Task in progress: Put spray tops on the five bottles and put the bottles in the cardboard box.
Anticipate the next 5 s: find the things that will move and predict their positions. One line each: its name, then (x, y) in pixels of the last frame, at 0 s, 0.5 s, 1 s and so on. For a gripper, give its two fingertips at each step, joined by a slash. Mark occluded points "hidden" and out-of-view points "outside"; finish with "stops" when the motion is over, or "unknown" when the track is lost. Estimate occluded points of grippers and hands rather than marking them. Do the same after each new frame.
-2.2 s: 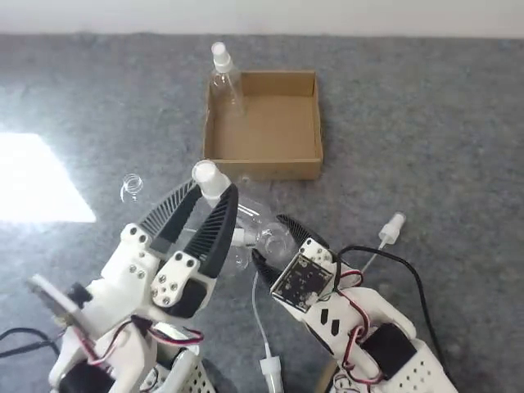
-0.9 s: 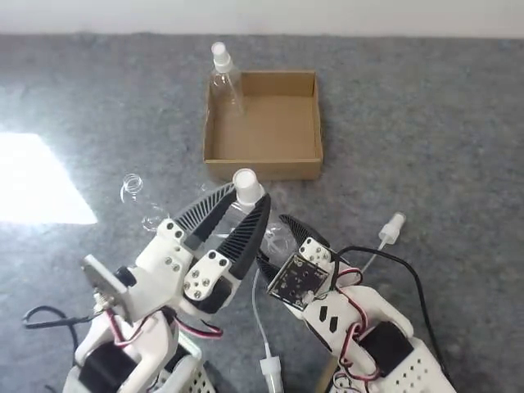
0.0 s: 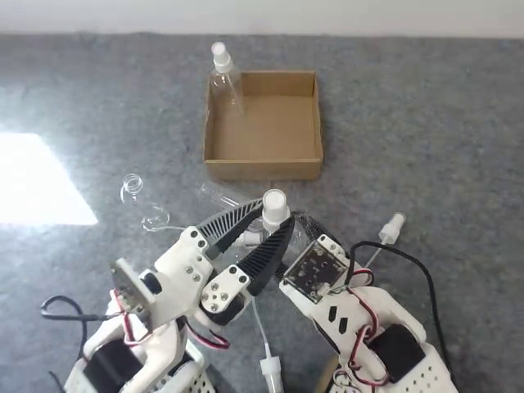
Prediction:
clear plastic bottle: (290, 240) (295, 237) (299, 233) (301, 230) (308, 224) (313, 220) (314, 218) (314, 215) (310, 204) (293, 160) (265, 127)
white spray top with tube: (276, 213) (292, 228) (301, 232) (303, 238) (310, 234) (316, 229) (316, 227) (316, 224) (312, 212) (295, 160) (263, 115)
left gripper: (264, 199)/(294, 215) (284, 213)/(310, 233) (296, 218)/(319, 239) (294, 220)/(322, 249) (277, 222)/(316, 263) (258, 220)/(303, 264) (233, 211)/(281, 250) (176, 196)/(227, 209) (124, 186)/(177, 176) (92, 196)/(139, 174) (90, 194)/(138, 171)
right gripper: (266, 243)/(293, 212) (268, 238)/(298, 208) (273, 238)/(303, 205) (275, 236)/(305, 203) (283, 227)/(314, 198) (289, 220)/(322, 193) (289, 218)/(323, 192) (289, 216)/(323, 189) (285, 206)/(319, 179) (269, 163)/(304, 137) (245, 127)/(278, 106)

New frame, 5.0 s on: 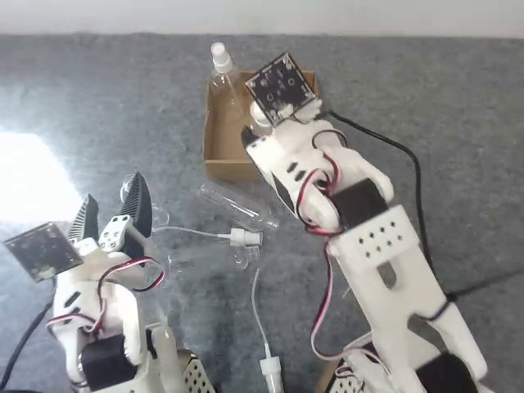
clear plastic bottle: (265, 127) (242, 113) (231, 111) (229, 115) (228, 117) (227, 120) (226, 122) (225, 125) (224, 128) stops
white spray top with tube: (263, 115) (237, 94) (223, 85) (220, 88) (219, 89) (218, 91) hidden hidden hidden hidden hidden
right gripper: (245, 127)/(278, 106) (223, 109)/(256, 94) (216, 109)/(246, 94) (213, 114)/(245, 99) (212, 118)/(244, 103) (211, 121)/(243, 106) (211, 125)/(242, 110) (210, 129)/(241, 114) (209, 133)/(240, 118) (208, 136)/(245, 116) (207, 142)/(248, 119)

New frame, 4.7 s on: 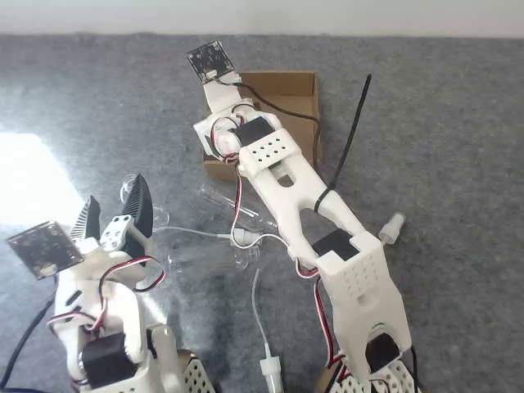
left gripper: (92, 195)/(139, 173) (92, 195)/(139, 173) (90, 195)/(138, 173) (84, 197)/(132, 174) (83, 194)/(130, 170) (38, 212)/(83, 176) (17, 239)/(58, 202) (4, 257)/(41, 217) stops
right gripper: (208, 136)/(249, 114) (206, 146)/(247, 123) (209, 141)/(250, 117) (212, 139)/(255, 115) (228, 149)/(273, 122) (229, 184)/(276, 151) (226, 204)/(272, 168) (182, 220)/(221, 175) (152, 214)/(187, 168) (137, 224)/(169, 178) (132, 217)/(166, 172)

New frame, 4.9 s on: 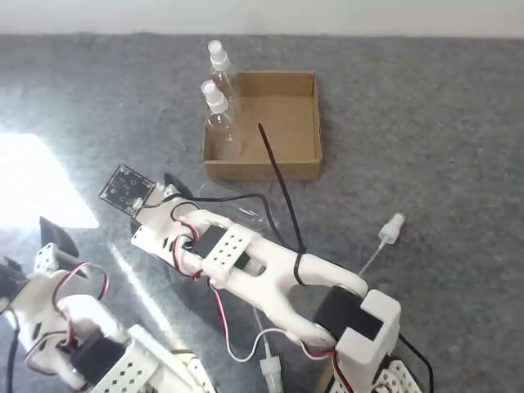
clear plastic bottle: hidden hidden hidden hidden (145, 197) (152, 188) (180, 201) (231, 215) (298, 203) (365, 199) (374, 196)
left gripper: (4, 257)/(41, 217) (2, 257)/(38, 216) (3, 257)/(39, 216) (4, 257)/(40, 216) (4, 257)/(39, 216) (4, 257)/(39, 216) (5, 257)/(41, 217) (6, 257)/(42, 217) (30, 237)/(72, 206) (80, 213)/(129, 196) (112, 204)/(158, 204)
right gripper: (132, 218)/(165, 173) (134, 215)/(169, 170) (129, 210)/(160, 170) (126, 205)/(153, 169) (128, 200)/(154, 166) (136, 193)/(162, 159) (168, 213)/(195, 176) (219, 233)/(247, 196) (290, 219)/(323, 192) (350, 194)/(391, 183) (358, 192)/(400, 184)

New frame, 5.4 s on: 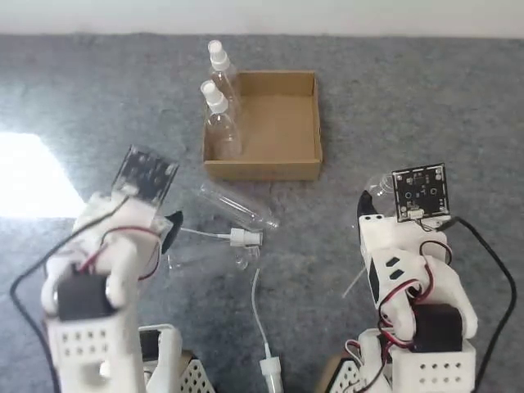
clear plastic bottle: (381, 194) (381, 194) (388, 194) (395, 194) (400, 194) (400, 194) (400, 194) (374, 200) (344, 207) (327, 211) (319, 216)
white spray top with tube: (230, 236) (230, 236) (230, 236) (231, 237) (230, 237) (229, 235) (226, 233) hidden hidden (212, 110) (232, 113)
left gripper: (138, 196)/(181, 211) (189, 205)/(208, 233) (208, 208)/(221, 241) (227, 210)/(234, 248) (238, 216)/(241, 252) (238, 226)/(237, 251) (236, 225)/(234, 250) (225, 203)/(236, 220) (216, 164)/(240, 174) (204, 121)/(237, 124) (220, 106)/(255, 108)
right gripper: (365, 190)/(408, 184) (365, 190)/(408, 184) (373, 189)/(416, 185) (381, 189)/(423, 186) (386, 188)/(428, 187) (386, 188)/(428, 187) (386, 188)/(428, 187) (358, 197)/(400, 188) (328, 209)/(367, 193) (312, 216)/(349, 196) (304, 223)/(339, 200)

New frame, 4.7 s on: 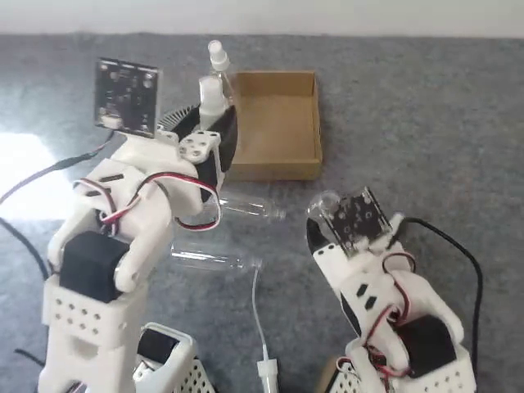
clear plastic bottle: (323, 212) (317, 219) (310, 226) (305, 232) (309, 232) (312, 232) (315, 231) (318, 229) (322, 227) (323, 227) (327, 228)
white spray top with tube: (212, 110) (246, 116) (279, 122) (307, 130) (310, 148) (313, 165) (316, 180) (318, 187) (321, 193) (322, 199) (317, 211)
left gripper: (199, 105)/(234, 105) (234, 107)/(269, 111) (269, 109)/(304, 116) (298, 115)/(333, 125) (301, 132)/(335, 144) (305, 150)/(337, 164) (308, 165)/(339, 181) (310, 173)/(339, 187) (313, 182)/(342, 194) (314, 185)/(344, 200) (310, 191)/(350, 214)
right gripper: (309, 218)/(346, 196) (300, 226)/(334, 203) (292, 235)/(323, 209) (286, 241)/(314, 213) (289, 241)/(319, 212) (292, 240)/(323, 211) (296, 240)/(327, 209) (300, 238)/(332, 207) (305, 236)/(337, 205) (305, 236)/(336, 206) (307, 239)/(336, 210)

